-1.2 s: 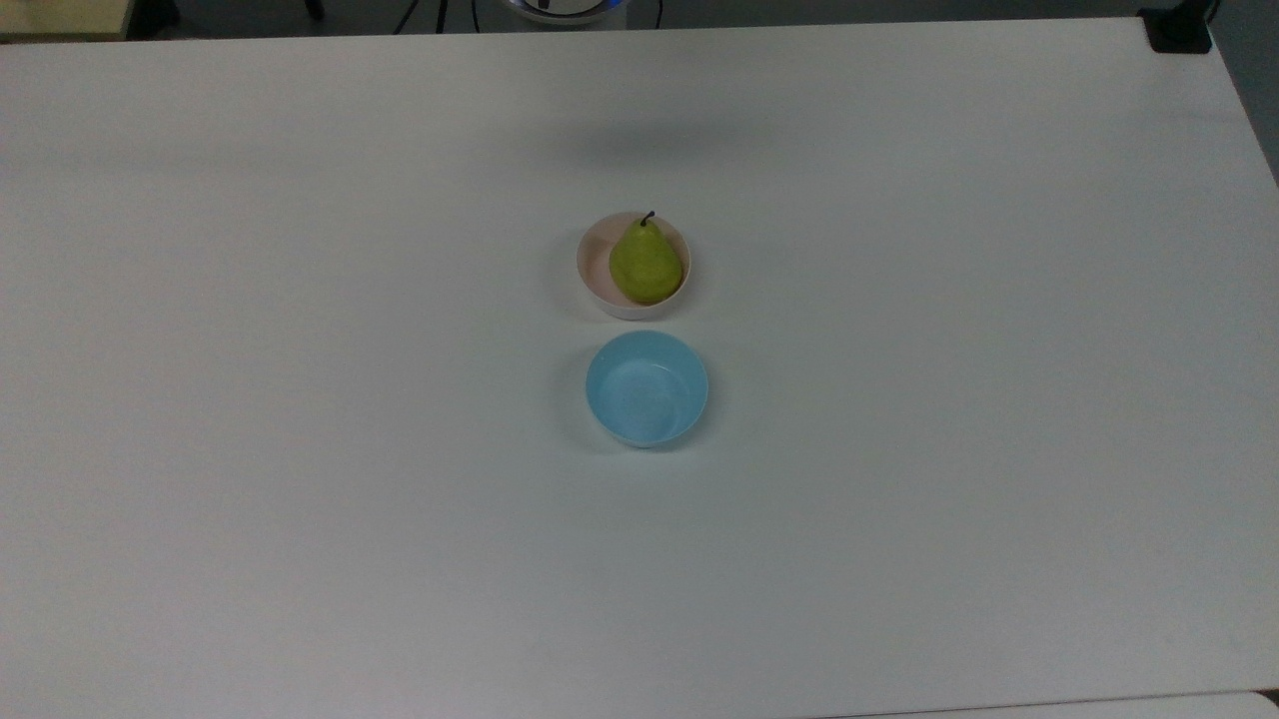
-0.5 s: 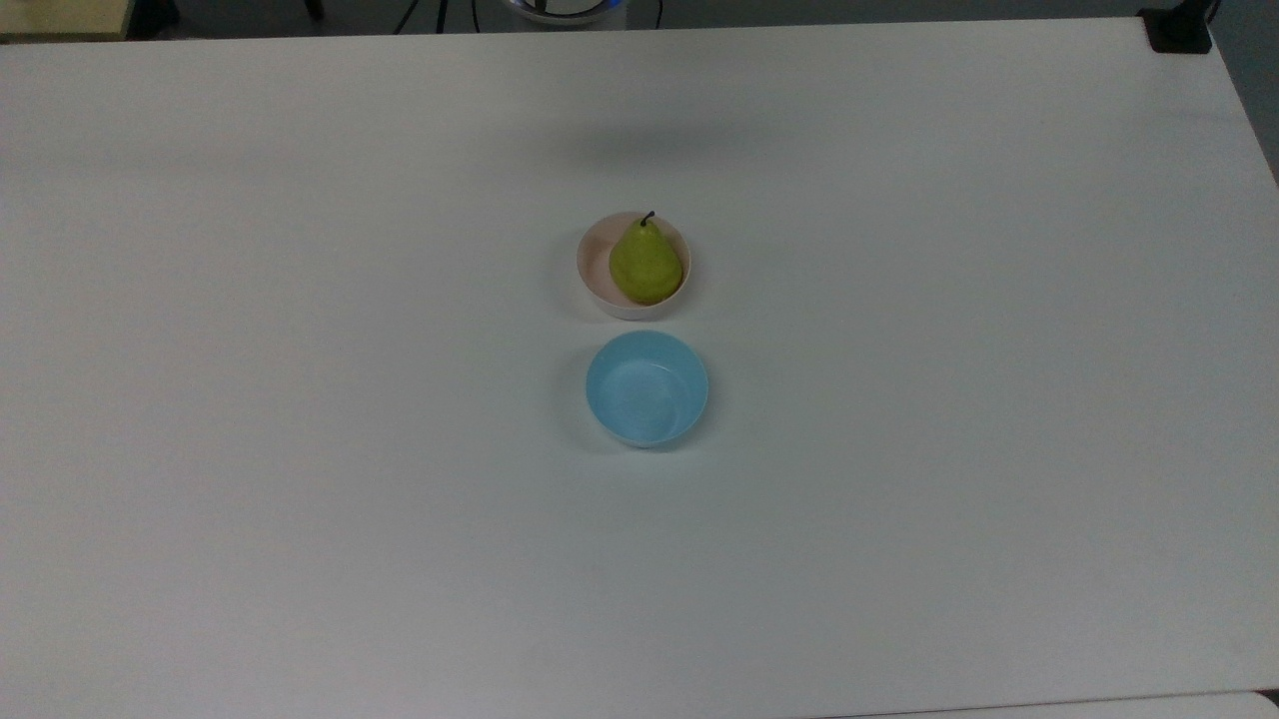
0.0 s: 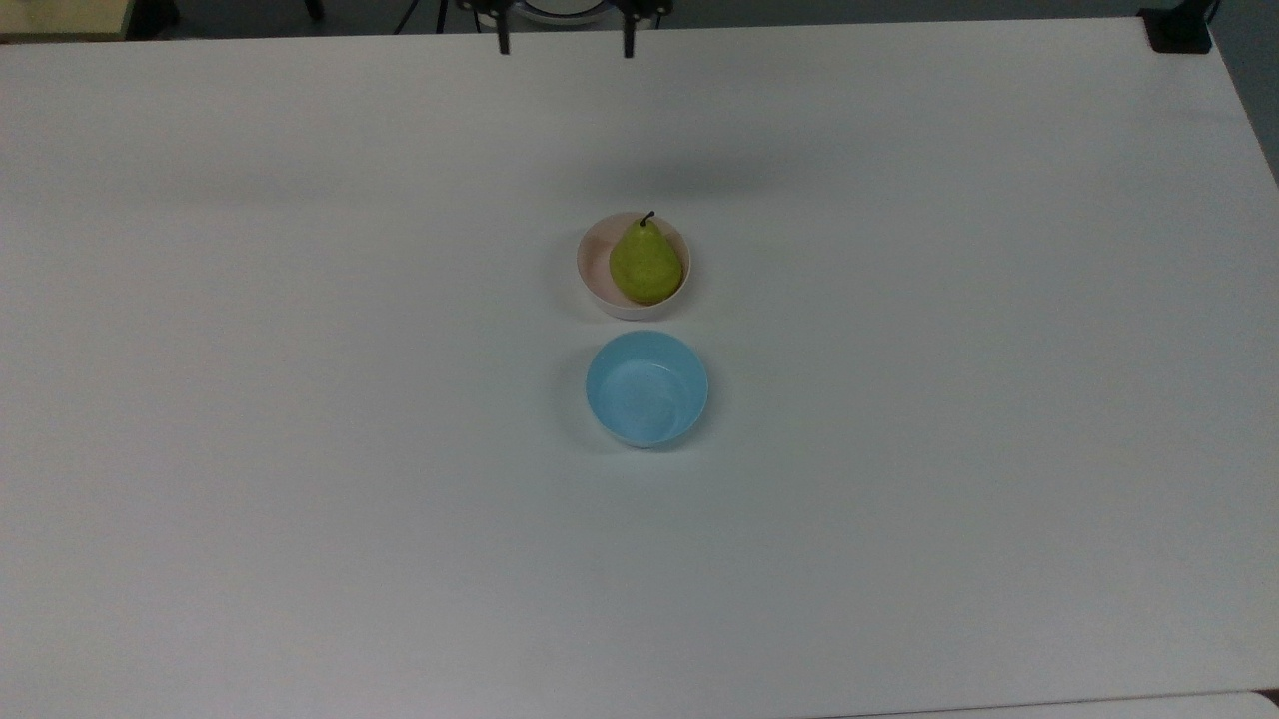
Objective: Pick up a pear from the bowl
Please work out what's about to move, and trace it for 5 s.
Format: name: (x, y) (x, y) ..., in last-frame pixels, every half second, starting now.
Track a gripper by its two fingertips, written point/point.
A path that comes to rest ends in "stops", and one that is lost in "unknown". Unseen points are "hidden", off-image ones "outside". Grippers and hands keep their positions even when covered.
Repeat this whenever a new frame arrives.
green pear: (646, 264) (646, 264) (646, 264) (645, 264) (642, 264) (638, 219) (541, 196) (425, 213) (402, 263) (410, 284) (410, 284)
robot gripper: (504, 52)/(627, 56) (602, 152)/(706, 135) (609, 222)/(702, 204) (607, 262)/(683, 246) (608, 268)/(671, 255) (606, 222)/(667, 211) (507, 195)/(573, 190) (387, 209)/(458, 211) (364, 260)/(430, 262) (363, 262)/(439, 264) (342, 224)/(448, 226)

